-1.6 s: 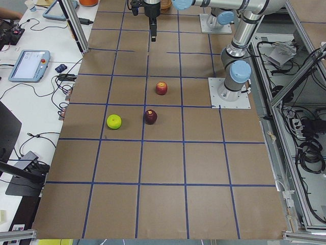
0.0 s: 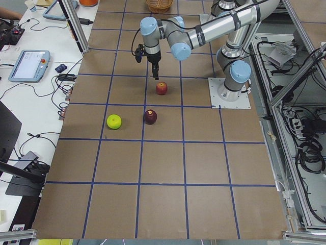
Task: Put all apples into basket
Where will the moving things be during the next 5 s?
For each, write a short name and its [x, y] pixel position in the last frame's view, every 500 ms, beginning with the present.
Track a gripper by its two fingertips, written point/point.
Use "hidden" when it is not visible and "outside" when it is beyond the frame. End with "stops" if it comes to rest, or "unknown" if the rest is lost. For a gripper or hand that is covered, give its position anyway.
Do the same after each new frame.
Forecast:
red-yellow apple: [161, 88] [161, 89] [161, 89] [159, 80] [154, 59] [152, 52] [151, 51] stops
robot's left gripper: [157, 80]/[157, 69] [163, 89]/[164, 79] [163, 93]/[163, 83] [160, 90]/[159, 82] [156, 64]/[154, 56] [154, 53]/[152, 46] [150, 53]/[148, 44] [140, 58]/[139, 48] [140, 88]/[142, 77] [145, 112]/[146, 100] [146, 122]/[146, 109]
robot's right gripper: outside outside outside outside outside outside outside [155, 2]/outside [151, 24]/[152, 18] [150, 48]/[151, 41] [149, 54]/[150, 47]

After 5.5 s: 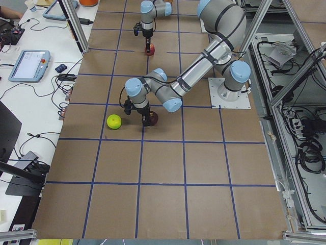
red-yellow apple: [150, 50] [146, 23] [144, 4] hidden hidden hidden hidden hidden hidden hidden hidden
dark red apple: [151, 118] [152, 119] [150, 113] [145, 93] [142, 68] [139, 46] [138, 46] [138, 46] hidden hidden hidden
robot's left gripper: [149, 125]/[149, 113] [151, 125]/[150, 113] [151, 124]/[151, 113] [145, 102]/[145, 91] [140, 64]/[138, 55] [140, 52]/[138, 44] [139, 50]/[138, 42] [138, 52]/[138, 44] [134, 56]/[134, 46] [131, 77]/[132, 65] [132, 107]/[132, 94]
robot's right gripper: [148, 52]/[149, 47] [142, 25]/[143, 20] [145, 2]/outside outside outside outside outside [147, 1]/outside [143, 15]/[145, 10] [136, 29]/[140, 23] [133, 45]/[138, 38]

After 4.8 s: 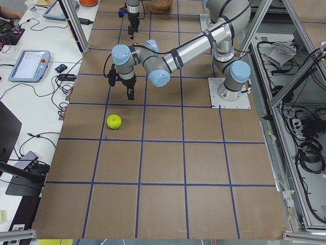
green apple: [114, 121] [114, 121] [114, 121] [115, 118] [122, 95] [128, 73] [135, 51] [139, 50] [143, 48] [147, 46] [146, 46]
robot's left gripper: [133, 98]/[133, 85] [126, 118]/[128, 105] [117, 124]/[119, 111] [114, 128]/[116, 115] [112, 125]/[114, 113] [118, 85]/[118, 75] [136, 56]/[135, 49] [144, 47]/[143, 40] [145, 49]/[144, 42] [135, 44]/[135, 36] [139, 32]/[140, 23]
robot's right gripper: [133, 40]/[137, 33] [134, 51]/[138, 45] [136, 55]/[139, 48] [133, 40]/[136, 34] [143, 10]/[144, 4] outside outside outside outside [149, 11]/[151, 5] [142, 25]/[146, 19]

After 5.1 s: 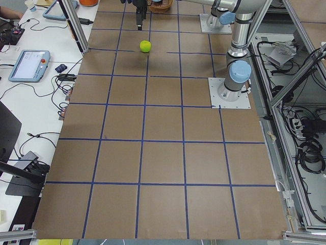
green apple: [145, 46] [145, 47] [145, 47] [145, 44] [144, 41] hidden hidden hidden hidden [160, 3] [160, 3]
robot's left gripper: [142, 31]/[143, 22] [155, 36]/[154, 26] [155, 32]/[154, 22] [153, 34]/[152, 24] [153, 35]/[153, 26] [153, 35]/[152, 26] [154, 35]/[153, 26] stops
robot's right gripper: [141, 28]/[145, 22] [140, 42]/[143, 35] [141, 50]/[143, 42] [144, 53]/[145, 46] [141, 36]/[141, 30] [145, 6]/[145, 1] outside [158, 1]/outside outside outside outside

